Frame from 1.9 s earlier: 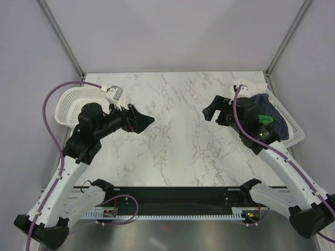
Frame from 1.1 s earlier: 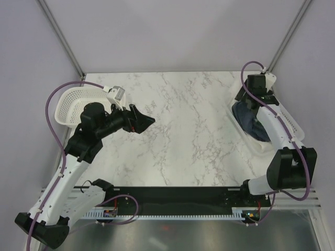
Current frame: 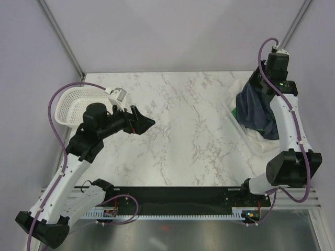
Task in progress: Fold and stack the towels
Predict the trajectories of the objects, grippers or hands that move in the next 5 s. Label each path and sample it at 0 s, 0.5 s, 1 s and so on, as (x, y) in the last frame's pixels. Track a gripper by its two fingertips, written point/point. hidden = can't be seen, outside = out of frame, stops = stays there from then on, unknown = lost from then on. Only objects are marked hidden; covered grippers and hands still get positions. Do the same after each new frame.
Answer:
dark blue towel: (258, 109) (216, 93) (194, 115) (180, 122) (178, 112) (177, 111) (177, 111) (177, 111) (178, 111) (181, 112) (176, 122)
robot's left gripper: (141, 118)/(154, 121) (139, 108)/(153, 111) (133, 114)/(148, 114) (137, 122)/(152, 120) (144, 122)/(157, 120) (153, 128)/(166, 126) (158, 129)/(169, 127) (160, 131)/(170, 129) (166, 128)/(166, 128) (160, 119)/(160, 119) (153, 135)/(153, 135)
robot's right gripper: (251, 79)/(251, 79) (216, 53)/(216, 53) (186, 87)/(186, 87) (183, 102)/(183, 102) (185, 81)/(195, 87) (192, 113)/(201, 117) (188, 120)/(196, 126) (188, 124)/(195, 130) (194, 124)/(194, 124) (201, 119)/(201, 119) (194, 130)/(201, 133)

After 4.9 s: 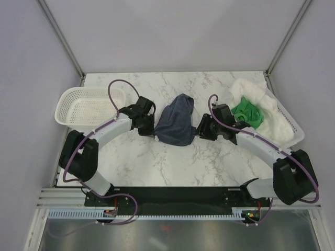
dark blue towel: (176, 122) (176, 123) (177, 123) (177, 123) (178, 123) (183, 93) (178, 99) (179, 112) (180, 122) stops
robot's left gripper: (154, 136)/(154, 136) (145, 134)/(155, 133) (151, 143)/(161, 141) (152, 144)/(162, 142) (162, 136)/(162, 136) (165, 69)/(165, 69) (161, 70)/(161, 70) (157, 136)/(157, 136) (163, 123)/(167, 121) (161, 119)/(170, 117) (157, 124)/(166, 122)
robot's right gripper: (194, 134)/(200, 136) (197, 129)/(200, 130) (193, 126)/(196, 126) (192, 127)/(196, 128) (198, 126)/(198, 126) (220, 44)/(220, 44) (208, 53)/(208, 53) (206, 119)/(206, 119) (204, 124)/(204, 124) (206, 123)/(206, 123) (207, 121)/(207, 121)

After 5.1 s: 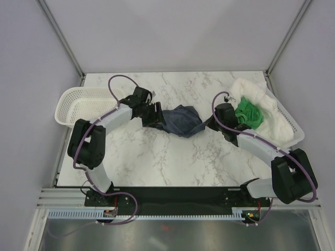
dark blue towel: (179, 121) (179, 121) (179, 121) (180, 121) (180, 121) (180, 121) (180, 121) (181, 121) (182, 121) (179, 103) (182, 99)
robot's left gripper: (156, 126)/(166, 124) (163, 122)/(172, 119) (169, 116)/(178, 113) (159, 121)/(169, 119) (162, 126)/(169, 124) (164, 120)/(171, 119) (168, 120)/(168, 119) (167, 119)/(167, 119) (166, 121)/(166, 121) (161, 94)/(161, 94) (145, 55)/(145, 55)
robot's right gripper: (207, 121)/(207, 121) (207, 121)/(207, 121) (209, 121)/(209, 121) (209, 119)/(209, 119) (210, 119)/(210, 119) (210, 120)/(210, 120) (210, 120)/(210, 120) (211, 119)/(211, 119) (210, 120)/(210, 120) (209, 89)/(209, 89) (229, 38)/(229, 38)

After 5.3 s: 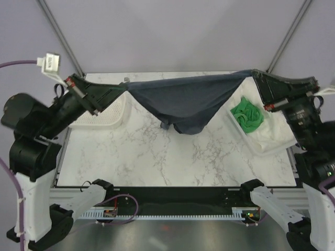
dark blue towel: (186, 100) (163, 134) (138, 164) (150, 161) (153, 159) (153, 159) (153, 159) (153, 159) (154, 159) (162, 143) (177, 130)
robot's left gripper: (125, 84)/(125, 84) (111, 93)/(111, 93) (145, 90)/(145, 90) (149, 87)/(149, 87) (148, 86)/(148, 86) (148, 86)/(148, 86) (149, 88)/(149, 88) (148, 88)/(148, 88) (148, 89)/(148, 89) (144, 88)/(144, 88) (130, 79)/(130, 79)
robot's right gripper: (255, 67)/(255, 67) (298, 63)/(298, 63) (194, 106)/(199, 105) (167, 128)/(171, 124) (157, 136)/(161, 133) (155, 136)/(160, 133) (153, 135)/(157, 133) (155, 135)/(160, 133) (163, 134)/(163, 134) (203, 113)/(203, 113) (240, 85)/(240, 85)

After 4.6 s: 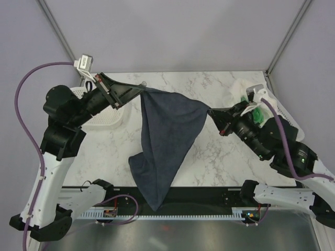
dark blue towel: (165, 138) (180, 128) (179, 119) (177, 104) (174, 102) (158, 112) (135, 127) (136, 138) (150, 142) stops
robot's left gripper: (144, 86)/(144, 86) (129, 79)/(129, 79) (148, 62)/(148, 62) (145, 49)/(145, 49) (148, 41)/(148, 41) (123, 48)/(123, 48) (112, 74)/(112, 74) (156, 75)/(156, 75) (174, 86)/(174, 86) (162, 82)/(162, 82) (162, 82)/(162, 82)
robot's right gripper: (207, 109)/(207, 109) (239, 83)/(239, 83) (204, 68)/(204, 68) (210, 43)/(210, 43) (205, 39)/(205, 39) (249, 37)/(249, 37) (278, 56)/(278, 56) (201, 95)/(208, 95) (187, 112)/(190, 112) (161, 114)/(165, 115) (158, 113)/(161, 115)

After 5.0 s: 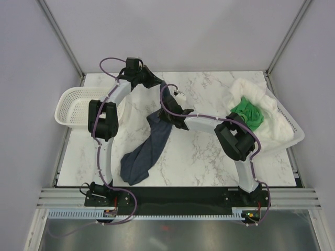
dark blue towel: (150, 143) (150, 143) (150, 143) (151, 143) (158, 118) (179, 99) (177, 112) (177, 116) (178, 116) (176, 106) (178, 116)
robot's left gripper: (162, 82)/(162, 82) (162, 82)/(162, 82) (162, 82)/(162, 82) (162, 86)/(162, 86) (150, 57)/(150, 57) (135, 58)/(135, 58) (116, 76)/(116, 76) (143, 47)/(143, 47) (148, 50)/(148, 50) (149, 47)/(149, 47) (150, 82)/(150, 82)
robot's right gripper: (159, 114)/(162, 116) (158, 117)/(161, 118) (159, 118)/(162, 119) (165, 120)/(165, 120) (195, 83)/(195, 83) (228, 73)/(228, 73) (241, 69)/(241, 69) (214, 38)/(214, 38) (200, 51)/(200, 51) (196, 45)/(196, 45) (201, 76)/(201, 76)

